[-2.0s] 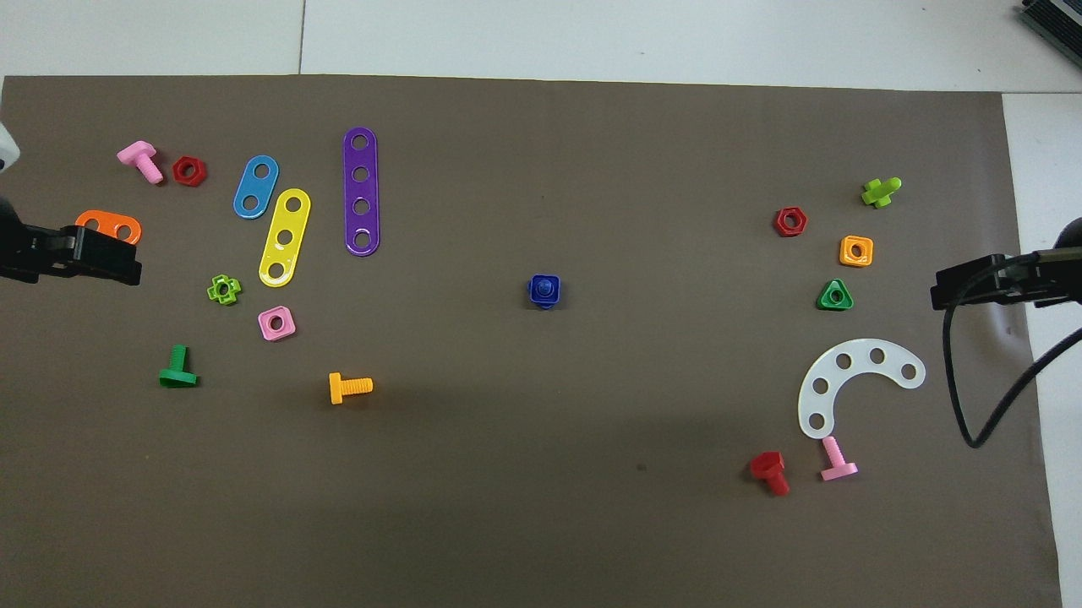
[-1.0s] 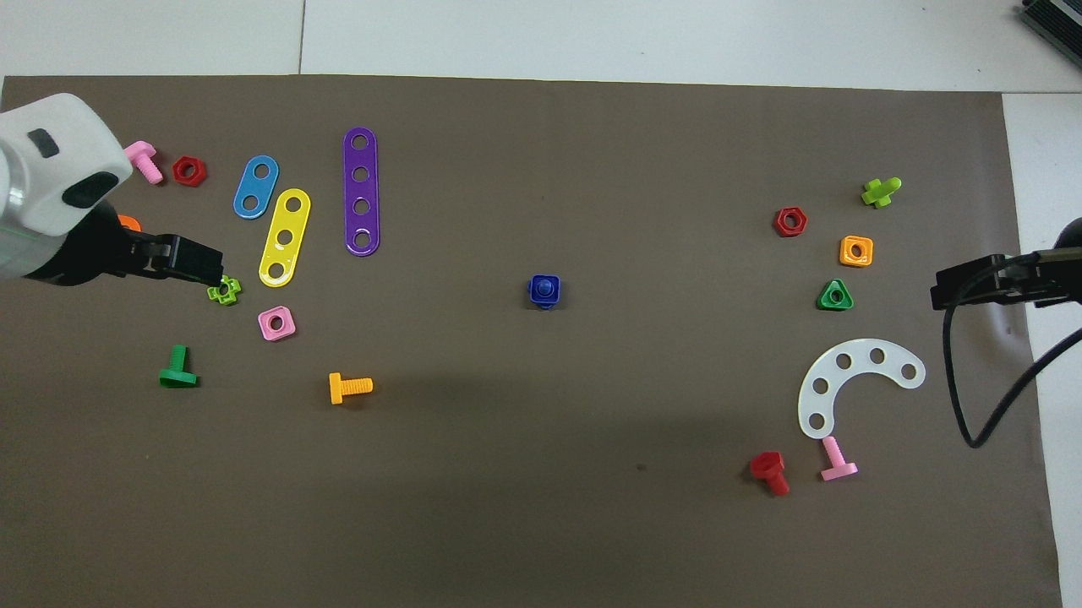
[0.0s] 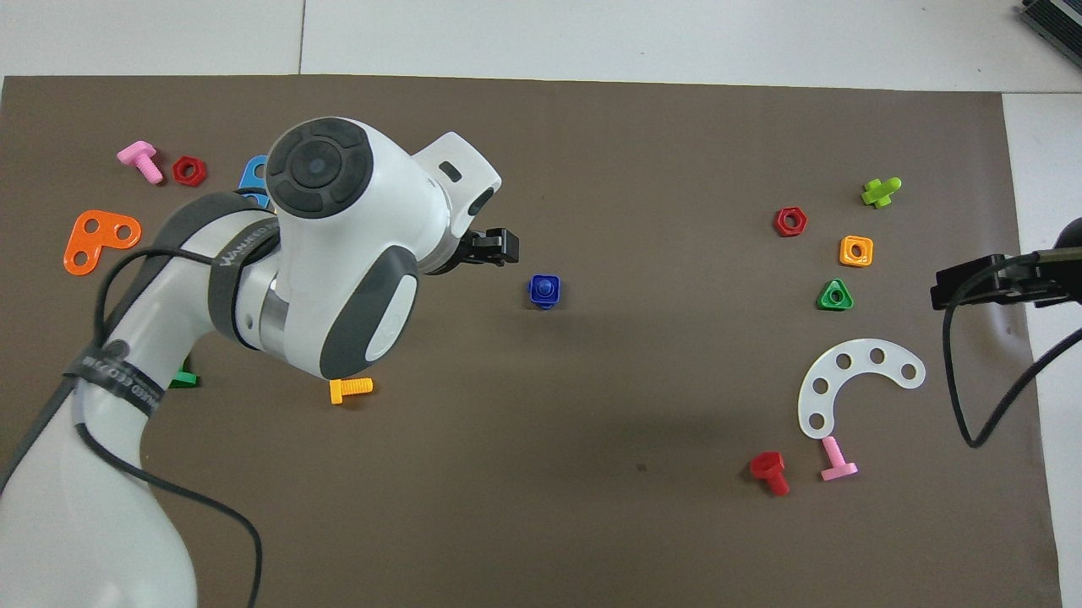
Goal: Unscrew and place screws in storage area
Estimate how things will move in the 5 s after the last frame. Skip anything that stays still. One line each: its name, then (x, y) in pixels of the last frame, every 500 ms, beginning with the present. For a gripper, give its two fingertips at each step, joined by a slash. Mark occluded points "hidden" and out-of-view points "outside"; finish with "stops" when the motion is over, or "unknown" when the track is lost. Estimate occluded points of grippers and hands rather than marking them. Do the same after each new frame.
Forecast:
blue square nut: (544, 291) (544, 291) (544, 291) (544, 291) hidden hidden hidden hidden hidden hidden (402, 233)
robot's left gripper: (497, 254)/(430, 255) (555, 267)/(495, 265) (556, 263)/(500, 258) (568, 283)/(516, 275) (567, 283)/(518, 276) (563, 287)/(522, 280) (560, 289)/(524, 283) (556, 289)/(527, 284) (551, 291)/(522, 286) (549, 277)/(519, 272) (460, 230)/(429, 227)

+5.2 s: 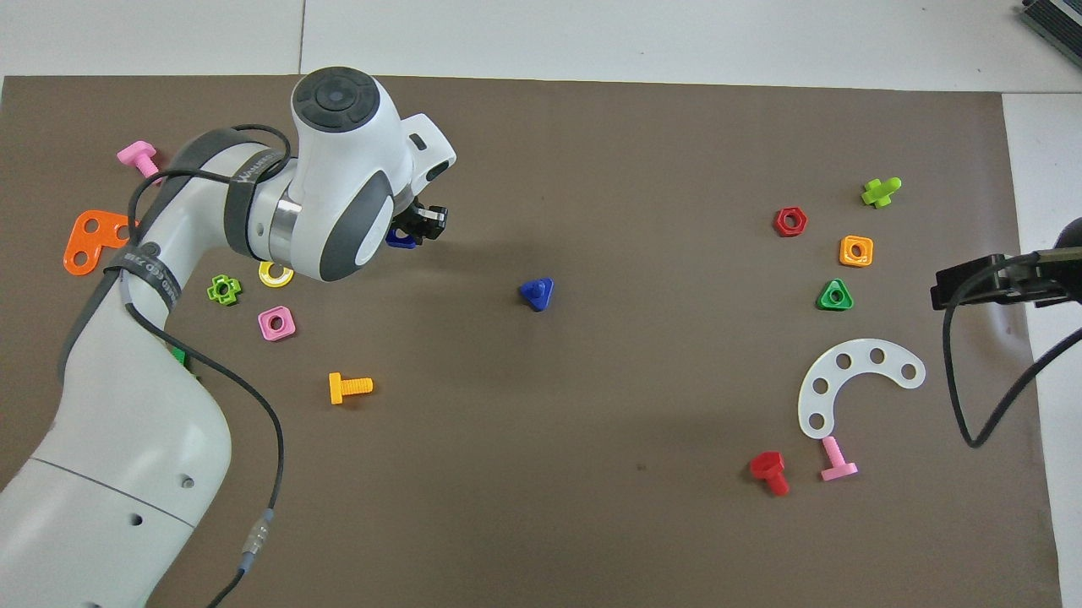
blue square nut: (402, 233) (347, 267) (347, 285) stops
robot's left gripper: (416, 235)/(385, 231) (358, 270)/(329, 263) (365, 292)/(320, 281) (319, 253)/(256, 243) (214, 242)/(141, 235) (157, 238)/(69, 235) (137, 253)/(43, 251) stops
robot's right gripper: (1036, 295)/(940, 298) (1036, 295)/(940, 298) (1036, 295)/(940, 298) (1036, 295)/(940, 298) (1036, 295)/(940, 298) (1036, 295)/(940, 298) (1036, 295)/(940, 298) (1036, 295)/(940, 298) (1036, 295)/(940, 298) (1054, 297)/(958, 296) (1013, 284)/(918, 288)

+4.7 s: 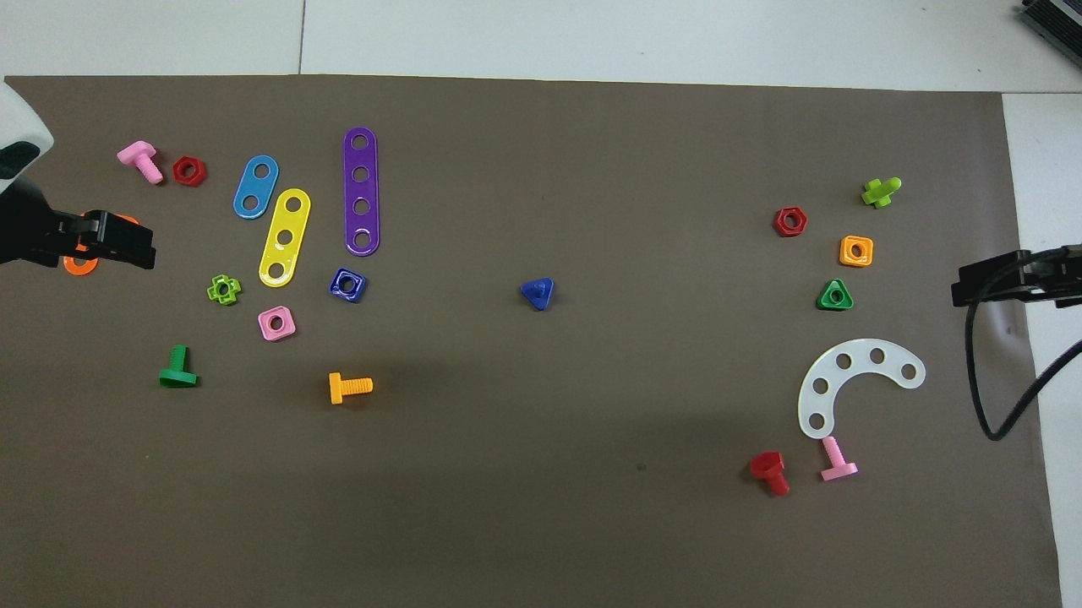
blue triangular-head screw: (538, 292) (538, 292) hidden hidden hidden hidden hidden (759, 258) (779, 276) (792, 293) (790, 296)
robot's right gripper: (1058, 296)/(961, 295) (935, 262)/(843, 268) (632, 263)/(561, 257) (565, 289)/(509, 288) (552, 291)/(527, 291) (550, 289)/(525, 288) (549, 283)/(537, 282) (702, 232)/(689, 231) (809, 275)/(796, 275) (806, 286)/(793, 286) (822, 273)/(785, 273)

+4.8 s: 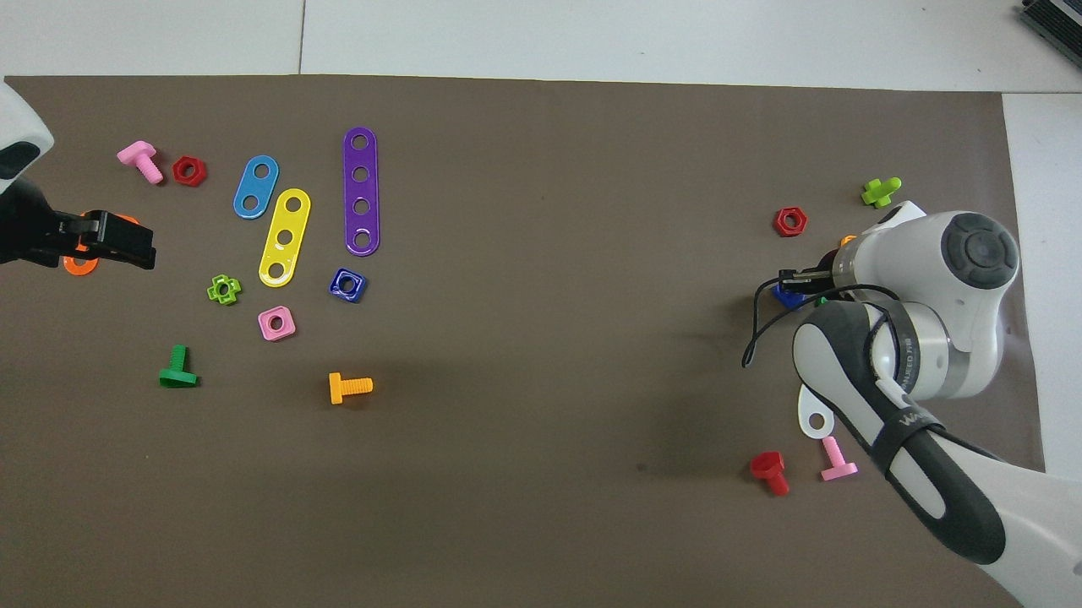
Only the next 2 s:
robot's right gripper: (810, 285)/(788, 285) (899, 241)/(831, 239) (1034, 276)/(944, 265) (1078, 295)/(980, 282) (1070, 295)/(971, 284)

